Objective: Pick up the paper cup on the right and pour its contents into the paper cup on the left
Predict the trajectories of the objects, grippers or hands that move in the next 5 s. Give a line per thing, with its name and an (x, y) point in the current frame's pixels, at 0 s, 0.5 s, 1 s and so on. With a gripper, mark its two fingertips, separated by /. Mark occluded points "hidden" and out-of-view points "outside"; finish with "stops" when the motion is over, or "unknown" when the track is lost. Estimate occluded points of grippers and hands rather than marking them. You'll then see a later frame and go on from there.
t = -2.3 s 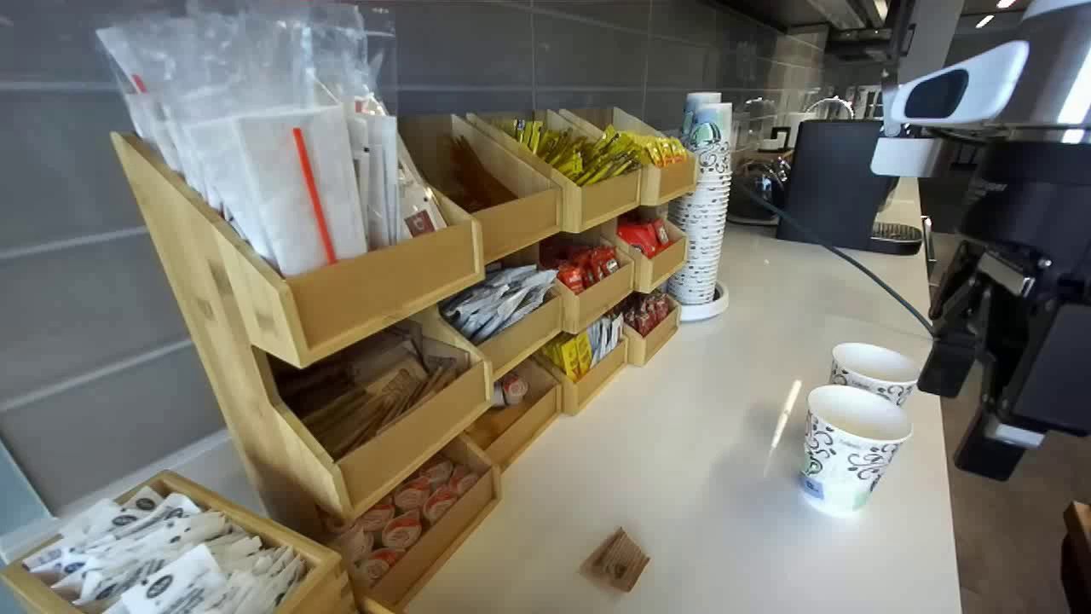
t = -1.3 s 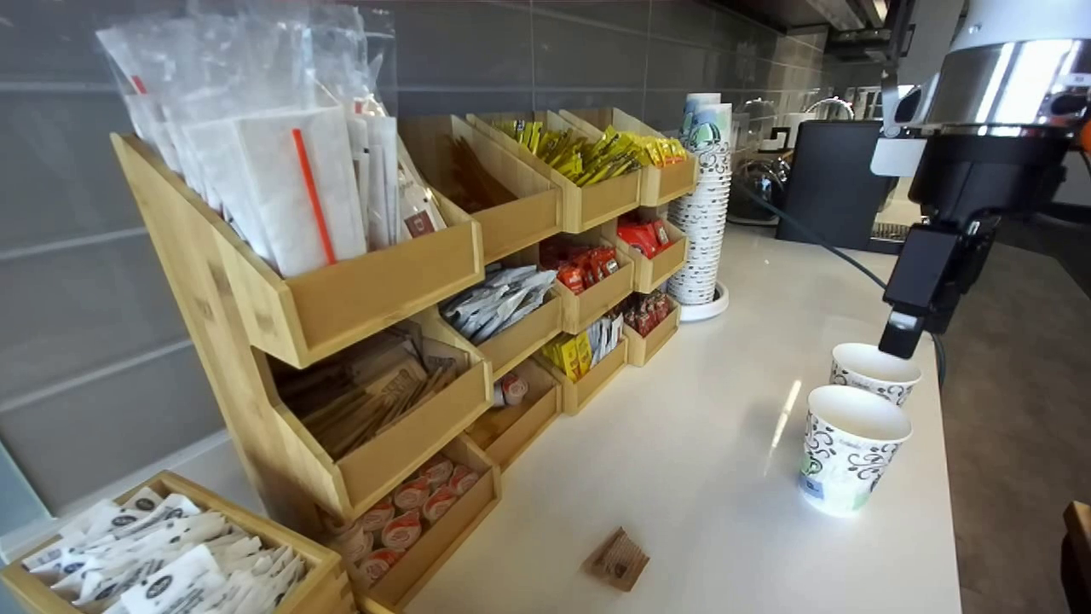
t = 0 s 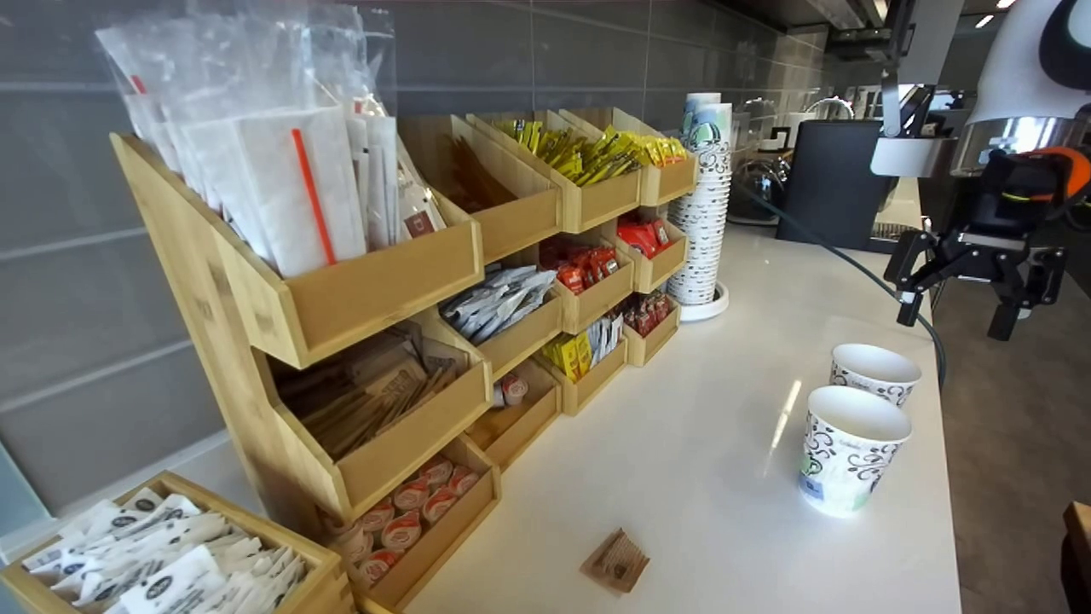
gripper: (996, 338)/(910, 326) (995, 345)/(909, 329) (973, 354)/(889, 332) (943, 375)/(862, 351) (919, 385)/(842, 360) (907, 407)/(830, 381) (909, 421)/(829, 396) (914, 426)/(833, 400) (911, 430)/(830, 404) (900, 437)/(820, 410) (903, 447)/(822, 421)

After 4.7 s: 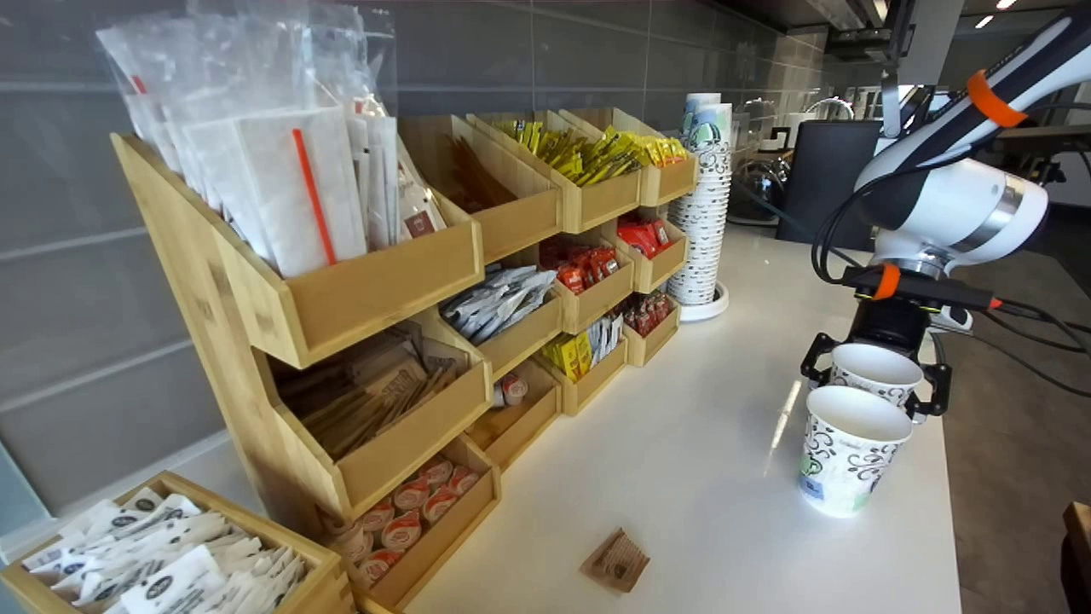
patterned white paper cup: (868, 389) (870, 390) (872, 390) (863, 377) (852, 361) (843, 342) (842, 315) (837, 306) (818, 301) (796, 290) (795, 293)
gripper: (901, 442)/(821, 415) (902, 447)/(821, 420) (885, 448)/(829, 428) (883, 446)/(827, 427) (863, 420)/(812, 399) (844, 387)/(796, 367) (835, 354)/(787, 336) (833, 347)/(785, 330) (795, 336)/(751, 323) (766, 308)/(729, 299) (746, 300)/(718, 293)

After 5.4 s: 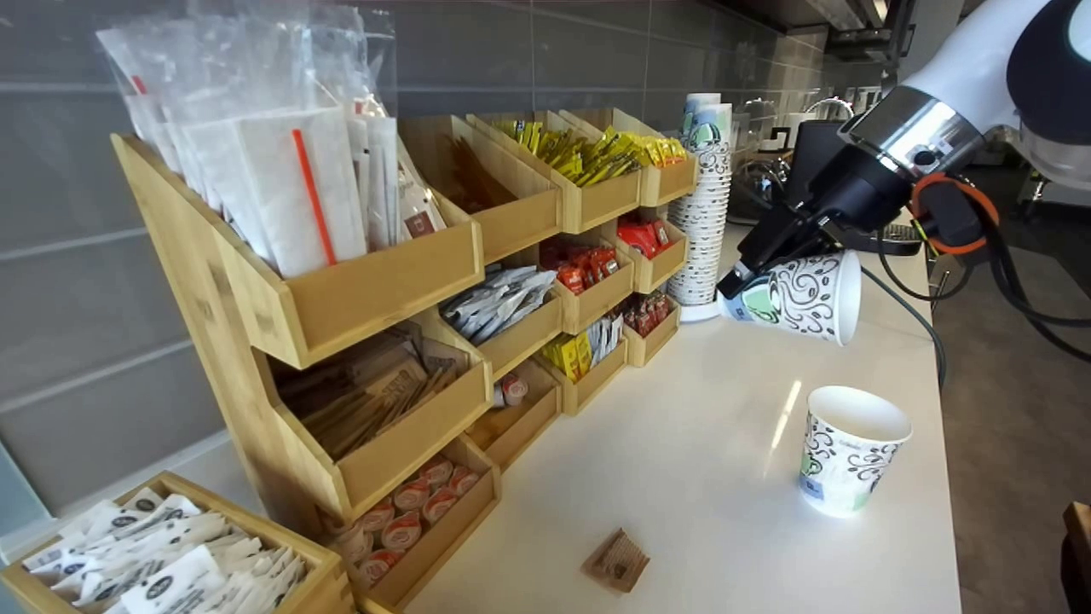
patterned white paper cup: (794, 295) (789, 301) (793, 312) (797, 308) (798, 314) (798, 322) (803, 329) (806, 336) (808, 339) stops
gripper: (749, 301)/(725, 294) (739, 303)/(719, 297) (733, 305)/(722, 301) (728, 297)/(724, 294) (725, 303)/(728, 302) (723, 309)/(735, 310) (727, 316)/(744, 317) (729, 320)/(747, 321) (730, 322)/(751, 326) (732, 325)/(754, 331) (733, 326)/(756, 333)

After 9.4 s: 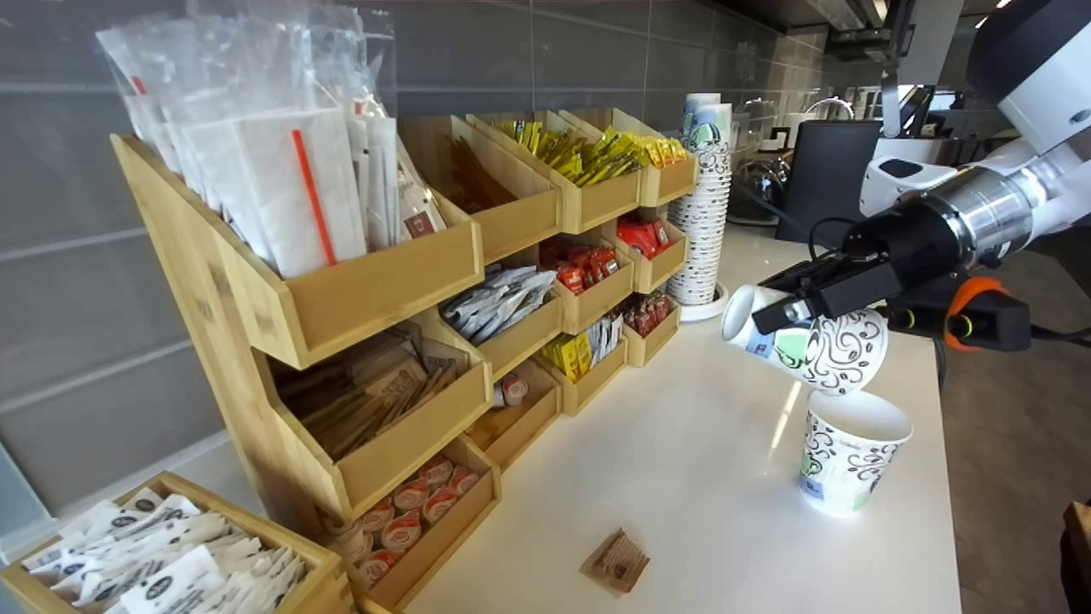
patterned white paper cup: (811, 341) (811, 339) (812, 335) (814, 334) (816, 339) (817, 341) (823, 338) (848, 315) (895, 273) (941, 231) (960, 214)
gripper: (734, 320)/(757, 326) (734, 322)/(757, 329) (734, 310)/(759, 316) (734, 312)/(759, 316) (736, 320)/(757, 325) (737, 317)/(755, 322) (733, 333)/(745, 336) (782, 299)/(795, 291) (868, 222)/(878, 188) (886, 239)/(872, 199) (898, 268)/(874, 227)

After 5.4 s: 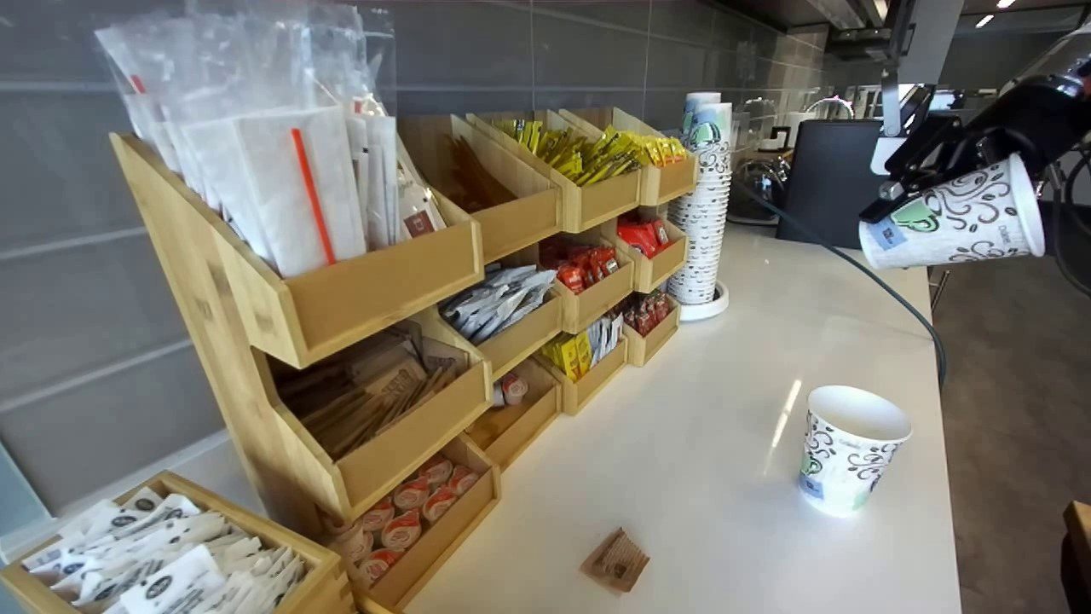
patterned white paper cup: (956, 218) (940, 244) (919, 280) (896, 316) (895, 324) (905, 351) (909, 374) (908, 383) (900, 383) (887, 382) (874, 381)
gripper: (898, 267)/(870, 227) (899, 297)/(860, 259) (891, 329)/(846, 294) (884, 373)/(837, 339) (884, 381)/(837, 348) (901, 407)/(853, 376) (914, 435)/(864, 406) (915, 446)/(864, 417) (912, 451)/(861, 422) (914, 456)/(848, 419) (903, 435)/(838, 396)

